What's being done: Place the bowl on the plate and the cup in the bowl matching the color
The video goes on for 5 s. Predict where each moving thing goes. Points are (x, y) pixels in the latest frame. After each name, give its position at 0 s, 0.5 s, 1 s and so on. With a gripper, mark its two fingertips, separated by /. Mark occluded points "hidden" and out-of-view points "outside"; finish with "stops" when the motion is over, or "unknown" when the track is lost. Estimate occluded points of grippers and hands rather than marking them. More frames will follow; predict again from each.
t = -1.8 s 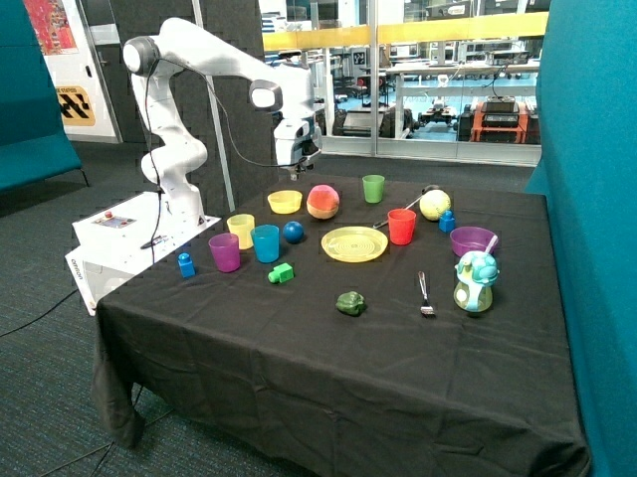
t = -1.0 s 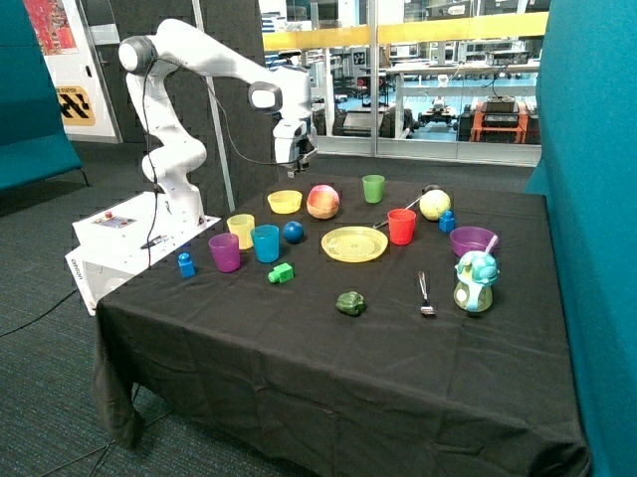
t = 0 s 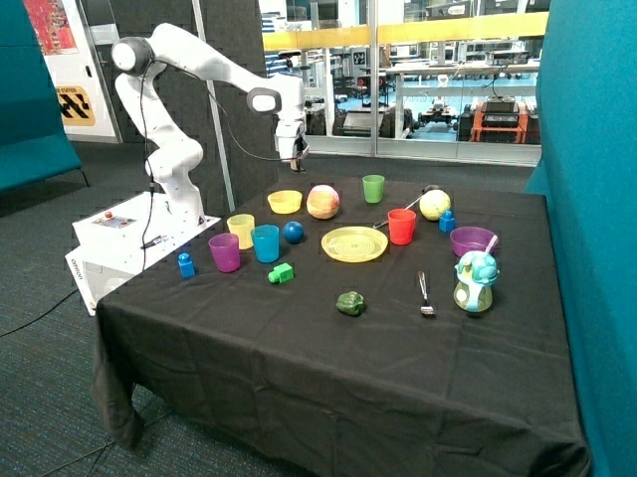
gripper: (296, 168)/(297, 168) (292, 170)/(293, 170) (288, 178)/(289, 177) (285, 182)/(285, 181) (285, 185)/(285, 184) (286, 188)/(285, 186) (284, 190)/(283, 188) (284, 191)/(283, 189) (284, 194)/(283, 192) (286, 198)/(284, 194) (289, 200)/(287, 195)

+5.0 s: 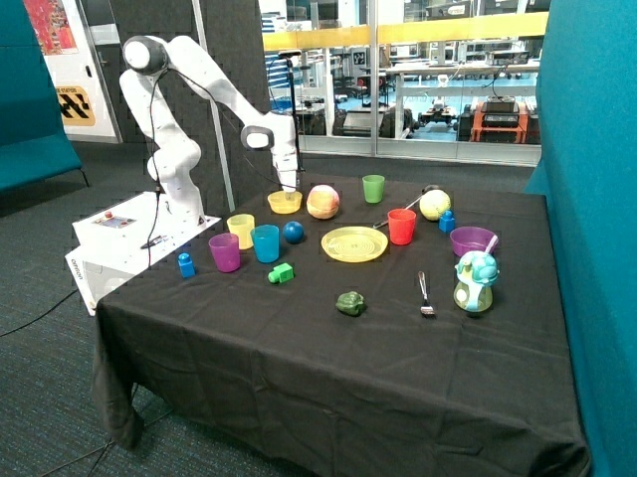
yellow bowl: (285, 202) (285, 202) (292, 202) (295, 200) (305, 186) (315, 183) (326, 179) (336, 176) (342, 191) (349, 207) (355, 220)
gripper: (289, 200)/(287, 195) (291, 199)/(290, 197) (291, 199)/(291, 198) (294, 194)/(293, 194) (301, 180)/(301, 180) (314, 166)/(314, 166) (329, 159)/(328, 159) (337, 168)/(337, 168) (344, 182)/(344, 182) (354, 196)/(354, 196) (361, 213)/(361, 212)

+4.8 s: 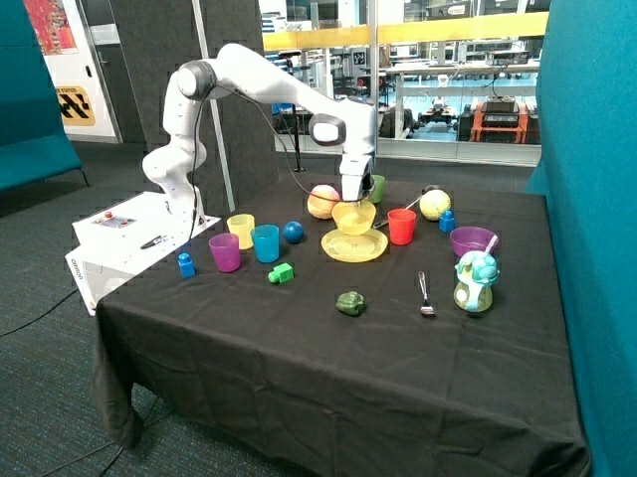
yellow bowl: (353, 217) (356, 226) (359, 236) stops
gripper: (359, 207)/(359, 206) (363, 220)/(363, 219) (364, 225)/(364, 225) (359, 229)/(361, 224) (351, 221)/(354, 214) (338, 202)/(341, 196) (318, 194)/(321, 188) (295, 193)/(300, 187) (270, 192)/(277, 187) (251, 196)/(260, 189) (237, 199)/(247, 193)

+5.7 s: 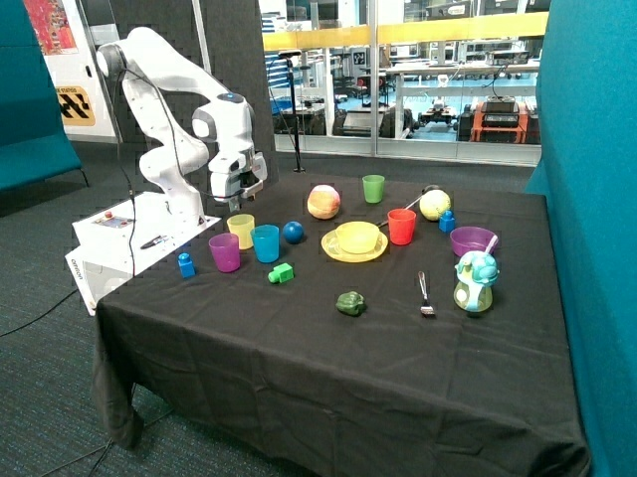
yellow cup: (241, 232) (241, 232) (241, 232) (241, 232) (241, 232) (241, 231) (244, 229) (251, 224) (257, 219) (274, 207) (295, 195)
gripper: (240, 208)/(250, 202) (246, 211)/(256, 205) (248, 214)/(257, 208) (248, 217)/(257, 210) (244, 219)/(253, 213) (246, 221)/(252, 216) (249, 220)/(250, 219) (253, 218)/(253, 218) (263, 207)/(264, 207) (278, 196)/(278, 196) (300, 181)/(300, 181)

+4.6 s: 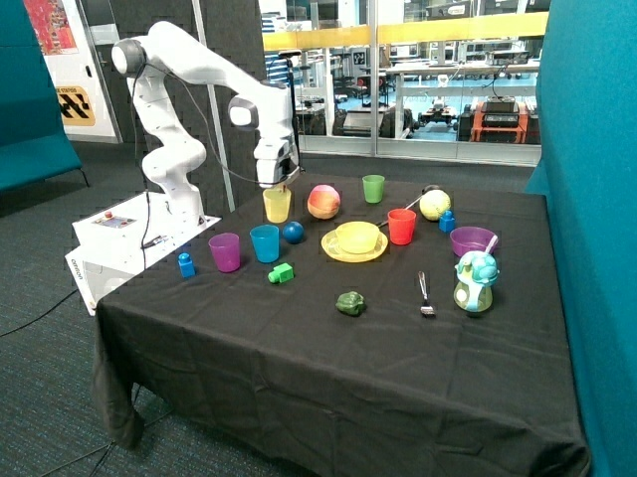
yellow cup: (278, 205) (299, 192) (320, 193) (341, 197) (351, 207) (360, 218) (360, 225) (355, 229) (351, 231) stops
gripper: (282, 193)/(282, 193) (304, 179)/(304, 179) (322, 179)/(323, 178) (345, 183)/(345, 183) (362, 192)/(362, 192) (366, 203)/(366, 203) (363, 211)/(363, 210) (357, 214)/(357, 213) (352, 216)/(353, 214) (349, 214)/(352, 206) (345, 202)/(348, 194)

